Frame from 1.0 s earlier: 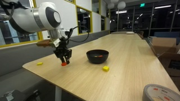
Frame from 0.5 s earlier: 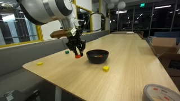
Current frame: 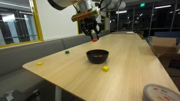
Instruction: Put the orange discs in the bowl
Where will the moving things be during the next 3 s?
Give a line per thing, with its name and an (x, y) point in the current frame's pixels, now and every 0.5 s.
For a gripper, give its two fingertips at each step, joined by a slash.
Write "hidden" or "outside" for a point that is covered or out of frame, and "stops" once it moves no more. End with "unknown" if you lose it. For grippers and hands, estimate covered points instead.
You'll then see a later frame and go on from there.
orange disc: (95, 40) (100, 44) (99, 56) stops
gripper: (98, 39)/(93, 40) (103, 41)/(98, 42) (105, 42)/(96, 43) (106, 39)/(93, 41) (102, 29)/(87, 32) (102, 7)/(81, 11) (103, 2)/(78, 7)

